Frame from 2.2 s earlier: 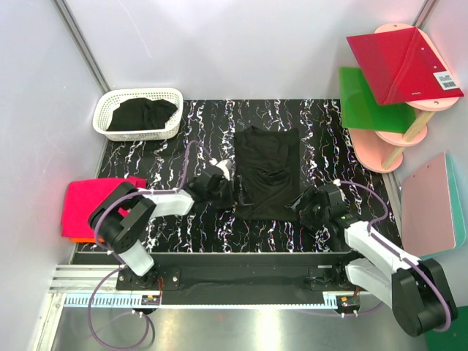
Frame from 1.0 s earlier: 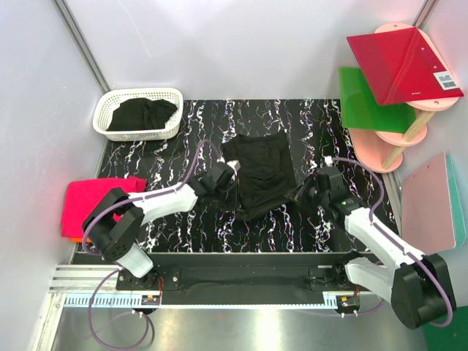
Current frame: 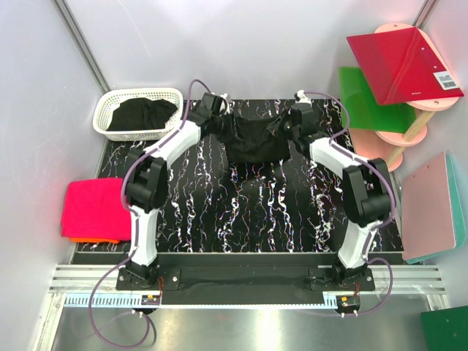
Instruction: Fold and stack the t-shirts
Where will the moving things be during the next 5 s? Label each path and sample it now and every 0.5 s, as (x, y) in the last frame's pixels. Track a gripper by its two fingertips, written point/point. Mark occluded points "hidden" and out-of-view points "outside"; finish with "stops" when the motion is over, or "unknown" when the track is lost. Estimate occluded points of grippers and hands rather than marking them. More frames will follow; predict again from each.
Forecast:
black t-shirt: (257, 140) (256, 136) (258, 132) (261, 129) (255, 145) (249, 161) (246, 172) (248, 171) (248, 171) (247, 171) (246, 167)
left gripper: (240, 140)/(236, 141) (229, 141)/(213, 148) (237, 146)/(220, 152) (248, 153)/(232, 157) (239, 172)/(222, 177) (229, 192)/(213, 197) (223, 199)/(207, 204) (221, 181)/(207, 185) (220, 170)/(215, 172) (220, 165)/(216, 167) (218, 154)/(214, 156)
right gripper: (268, 127)/(272, 131) (265, 118)/(269, 123) (267, 119)/(275, 126) (269, 122)/(281, 132) (272, 128)/(284, 139) (274, 134)/(287, 145) (273, 140)/(286, 151) (265, 146)/(278, 156) (261, 152)/(270, 156) (261, 155)/(266, 158) (267, 150)/(272, 153)

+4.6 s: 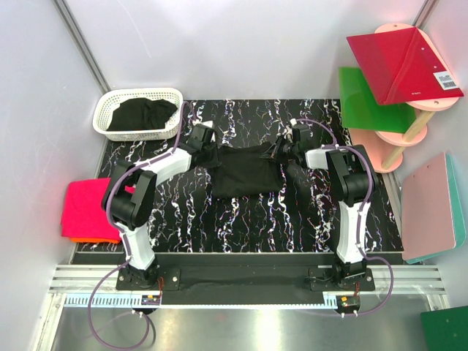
black t-shirt: (246, 171) (246, 165) (246, 161) stops
left gripper: (220, 165)/(216, 167) (217, 151)/(214, 153) (224, 153)/(211, 158) (220, 158)/(205, 164) (224, 160)/(208, 167) (227, 161)/(216, 166) (231, 162)/(226, 165) (234, 165)/(230, 167) (241, 164)/(236, 166) (252, 167)/(248, 169) (260, 171)/(255, 173)
right gripper: (262, 156)/(266, 158) (269, 148)/(273, 151) (272, 148)/(283, 159) (273, 150)/(284, 162) (273, 154)/(280, 160) (265, 156)/(271, 160) (254, 158)/(260, 161) (258, 158)/(263, 161) stops

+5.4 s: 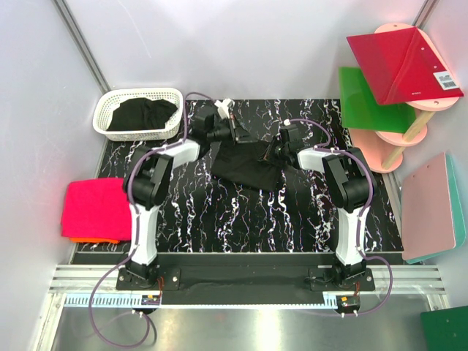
black t-shirt: (247, 162) (247, 162) (249, 163) (251, 164) (252, 165) (251, 177) (216, 185) (182, 186) (155, 188) (133, 184) (116, 188)
left gripper: (256, 140)/(252, 142) (252, 146)/(248, 148) (238, 149)/(226, 152) (230, 156)/(214, 160) (230, 160)/(222, 162) (225, 172)/(221, 174) (192, 184)/(187, 186) (165, 182)/(160, 185) (141, 177)/(136, 180) (119, 168)/(114, 171) (92, 175)/(91, 176)
right gripper: (261, 159)/(265, 162) (261, 159)/(265, 162) (268, 156)/(272, 160) (271, 155)/(276, 160) (273, 155)/(278, 160) (267, 148)/(279, 161) (266, 155)/(281, 167) (263, 161)/(279, 171) (258, 162)/(275, 172) (255, 162)/(273, 172) (254, 166)/(272, 176)

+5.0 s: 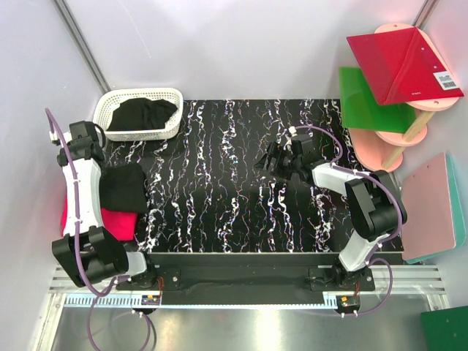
black t-shirt: (117, 187) (108, 200) stops
left gripper: (97, 171)/(92, 174) (55, 209)/(81, 197) (120, 188)/(108, 193) (139, 188)/(120, 196) (135, 189)/(118, 197) (126, 190)/(116, 195) (128, 193)/(117, 197) (125, 177)/(110, 186) (139, 173)/(120, 186) (147, 191)/(128, 198) (132, 191)/(120, 199)
right gripper: (254, 166)/(272, 175) (253, 169)/(271, 179) (252, 170)/(269, 180) (252, 170)/(269, 180) (251, 167)/(268, 178) (251, 166)/(268, 177) (250, 167)/(267, 177) (240, 169)/(258, 178) (209, 182)/(226, 185) stops

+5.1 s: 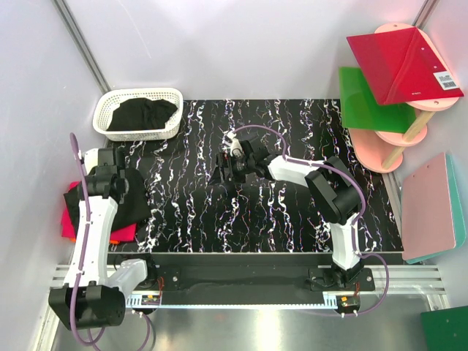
black t-shirt: (109, 203) (109, 203) (109, 203) (109, 203) (109, 191) (109, 191) (109, 191) (109, 191) (109, 191) (107, 190) (104, 189)
folded orange t-shirt: (100, 214) (100, 214) (100, 214) (100, 214) (102, 205) stops
left gripper: (129, 190)/(118, 199) (144, 193)/(130, 199) (136, 194)/(124, 199) (135, 183)/(129, 186) (135, 167)/(128, 170) (130, 174)/(121, 177) (122, 179)/(111, 184) (119, 191)/(109, 195) (119, 194)/(111, 197) (113, 192)/(106, 195) (107, 188)/(100, 191)
right gripper: (208, 183)/(224, 184) (217, 178)/(233, 181) (222, 176)/(238, 182) (229, 173)/(245, 182) (237, 164)/(251, 174) (238, 164)/(252, 174) (237, 166)/(252, 175) (235, 168)/(251, 176) stops

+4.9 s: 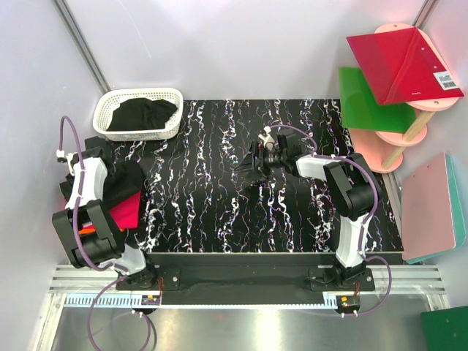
left gripper: (105, 187)/(99, 190) (111, 191)/(104, 194) (135, 181)/(122, 187) (159, 172)/(140, 179) (152, 170)/(131, 179) (134, 171)/(113, 182) (107, 182)/(90, 193) (110, 181)/(93, 192) (152, 175)/(133, 185) (175, 175)/(154, 183) (166, 172)/(144, 179)
right gripper: (234, 170)/(249, 179) (235, 170)/(250, 179) (248, 149)/(264, 157) (261, 128)/(278, 135) (270, 121)/(288, 132) (276, 120)/(297, 135) (280, 125)/(299, 142) (278, 123)/(297, 141) (269, 116)/(290, 129) (255, 128)/(278, 134) (252, 135)/(275, 139)

